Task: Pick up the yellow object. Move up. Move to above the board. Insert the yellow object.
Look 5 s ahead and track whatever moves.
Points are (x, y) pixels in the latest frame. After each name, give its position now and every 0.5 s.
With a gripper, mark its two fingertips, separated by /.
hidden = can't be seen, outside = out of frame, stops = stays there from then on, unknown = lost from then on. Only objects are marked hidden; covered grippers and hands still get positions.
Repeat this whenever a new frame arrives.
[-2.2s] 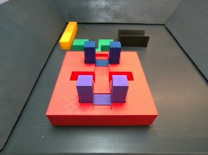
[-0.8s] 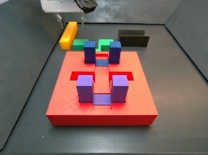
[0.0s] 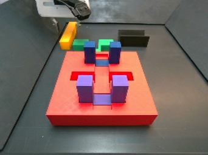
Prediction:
yellow bar: (69, 36) (69, 36) (69, 36) (69, 36) (69, 36) (68, 36) (67, 36) (68, 35) (68, 29) (67, 24) hidden
gripper: (77, 32)/(59, 31) (78, 34)/(60, 33) (79, 35)/(62, 34) (79, 36)/(61, 35) (79, 36)/(61, 35) (73, 36)/(65, 35) (73, 35)/(65, 35) (73, 35)/(65, 34) (73, 27)/(65, 27) (70, 6)/(60, 6) outside

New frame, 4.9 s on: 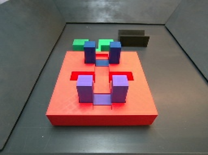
yellow bar: hidden hidden hidden hidden hidden hidden hidden (111, 51) (104, 57) (100, 62) (102, 66)
gripper: outside outside outside outside outside (122, 1)/(101, 0) (126, 36)/(109, 36) (117, 46)/(102, 47) (112, 51)/(96, 52) (107, 56)/(92, 56) (110, 58)/(95, 58)

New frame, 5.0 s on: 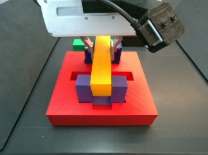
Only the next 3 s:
yellow bar: (102, 66) (100, 75) (101, 80) stops
gripper: (110, 58)/(95, 58) (108, 69)/(94, 69) (108, 74)/(94, 73) stops

